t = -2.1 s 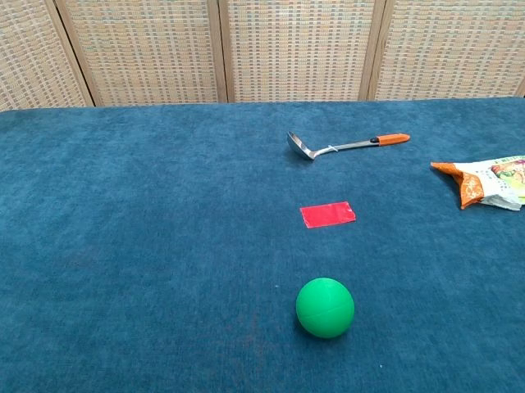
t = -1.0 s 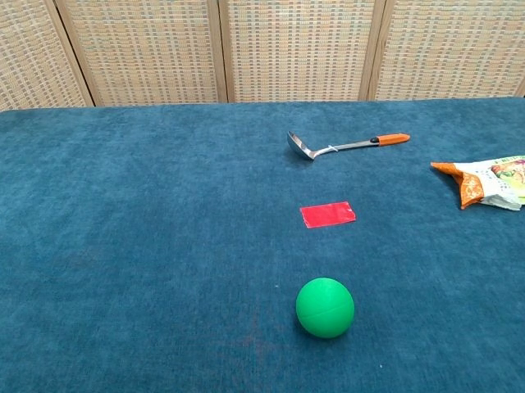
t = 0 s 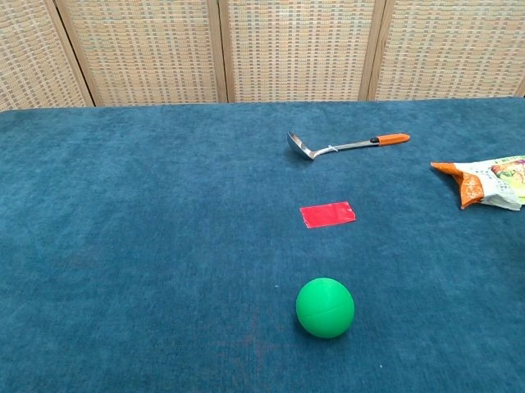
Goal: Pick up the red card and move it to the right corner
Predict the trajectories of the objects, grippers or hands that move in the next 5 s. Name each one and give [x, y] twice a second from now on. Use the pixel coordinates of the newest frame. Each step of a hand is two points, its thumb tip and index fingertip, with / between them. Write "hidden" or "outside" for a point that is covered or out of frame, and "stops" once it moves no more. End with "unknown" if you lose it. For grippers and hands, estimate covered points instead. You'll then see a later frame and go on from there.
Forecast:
five-fingered robot hand: outside [474, 168]/[427, 73] [427, 175]/[382, 100] [396, 195]/[352, 124] [375, 207]/[333, 141] [367, 217]/[326, 154] [358, 217]/[320, 156] [345, 216]/[309, 156] [345, 217]/[321, 172] [348, 215]/[344, 194] [350, 213]/[348, 195]

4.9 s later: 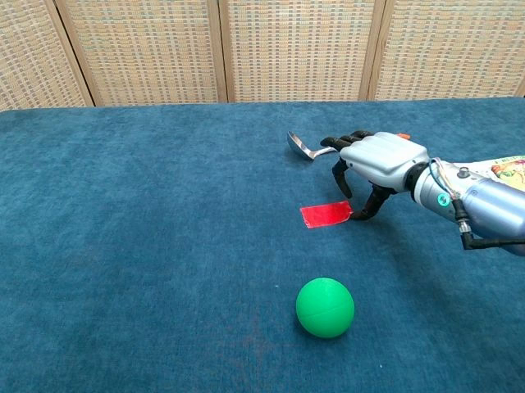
five-fingered robot hand: [351, 215]/[349, 196] [349, 207]/[346, 188] [357, 201]/[354, 179] [375, 200]/[366, 171] [367, 213]/[358, 184] [358, 219]/[350, 191] [354, 219]/[346, 193] [349, 220]/[342, 195] stops

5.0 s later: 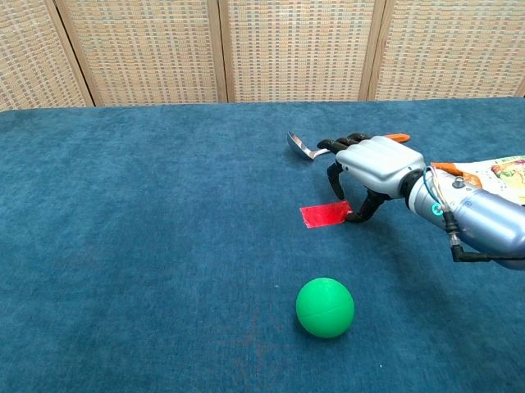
red card: [326, 214] [326, 214] [325, 214] [322, 214] [322, 214] [319, 211] [315, 205] [309, 196] [335, 157] [447, 101] hidden
five-fingered robot hand: [346, 217]/[342, 199] [345, 217]/[343, 201] [343, 215]/[344, 201] [338, 209]/[342, 204] [336, 209]/[340, 204] [328, 201]/[333, 196] [325, 188]/[329, 184] [320, 178]/[324, 173] [352, 136]/[355, 131] [479, 77]/[484, 69] outside

